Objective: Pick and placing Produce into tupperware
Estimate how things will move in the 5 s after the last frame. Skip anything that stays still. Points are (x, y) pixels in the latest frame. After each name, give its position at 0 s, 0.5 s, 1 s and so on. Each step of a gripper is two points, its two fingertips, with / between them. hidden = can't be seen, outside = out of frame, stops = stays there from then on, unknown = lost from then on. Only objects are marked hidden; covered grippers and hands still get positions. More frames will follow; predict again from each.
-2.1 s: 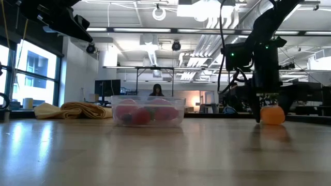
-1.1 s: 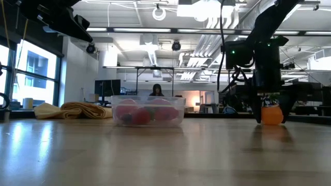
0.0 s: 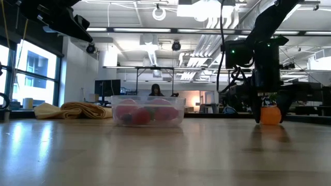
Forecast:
orange fruit: (270, 115) (250, 112) (204, 66) (173, 61) (151, 80) (150, 96) (148, 100) (146, 103) (147, 103) (146, 104) (144, 106)
robot's right gripper: (259, 124)/(278, 124) (237, 119)/(255, 122) (189, 66)/(199, 75) (160, 60)/(167, 68) (142, 85)/(148, 90) (139, 100)/(145, 104) (137, 104)/(143, 107) (136, 104)/(141, 108) (137, 106)/(143, 109) stops

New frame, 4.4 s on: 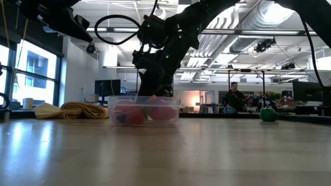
orange fruit: (147, 104) (145, 106) (143, 108) (141, 109) stops
robot's right gripper: (137, 107)/(143, 109) (138, 108)/(145, 110) (139, 109)/(146, 109) (139, 107)/(146, 107) (143, 96)/(149, 96) (189, 87)/(192, 81) (224, 78)/(228, 70) (248, 79)/(264, 78) (259, 92)/(277, 92) (257, 100)/(275, 101) (259, 103)/(277, 104)

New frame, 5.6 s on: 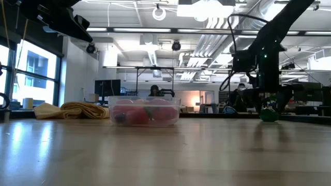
green bell pepper: (269, 115) (268, 115) (268, 115) (266, 115) (263, 114) (237, 90) (202, 49) (188, 16) (167, 24) (155, 76) (154, 92)
robot's right gripper: (260, 116)/(278, 115) (257, 121)/(275, 119) (258, 121)/(274, 119) (258, 121)/(273, 119) (255, 120)/(270, 119) (232, 108)/(245, 112) (192, 42)/(196, 56) (183, 1)/(184, 17) (154, 27)/(158, 40) (143, 84)/(148, 90) (146, 94)/(152, 98)

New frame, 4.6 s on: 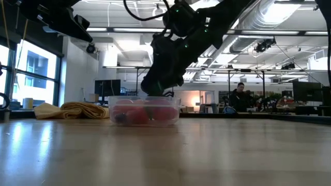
green bell pepper: (152, 86) (155, 94) (156, 96) stops
robot's right gripper: (142, 87)/(148, 93) (146, 93)/(152, 98) (147, 95)/(153, 98) (145, 90)/(151, 93) (182, 66)/(188, 68) (249, 59)/(258, 57) (313, 67)/outside outside outside outside outside

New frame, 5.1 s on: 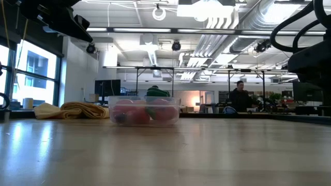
small red strawberry: hidden hidden hidden hidden hidden hidden hidden (188, 46) (150, 67) (145, 99) (143, 112)
robot's right gripper: outside outside outside outside outside outside (292, 102)/(302, 106) (175, 31)/(180, 37) (137, 79)/(141, 82) (137, 107)/(139, 107) (137, 107)/(139, 107)

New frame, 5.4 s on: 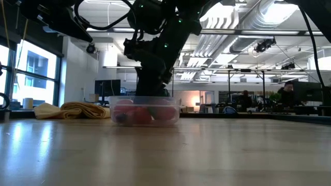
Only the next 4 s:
robot's right gripper: (136, 106)/(140, 106) (139, 59)/(142, 62) (187, 19)/(189, 19) outside/(252, 1) outside outside outside outside (259, 18)/(259, 18)

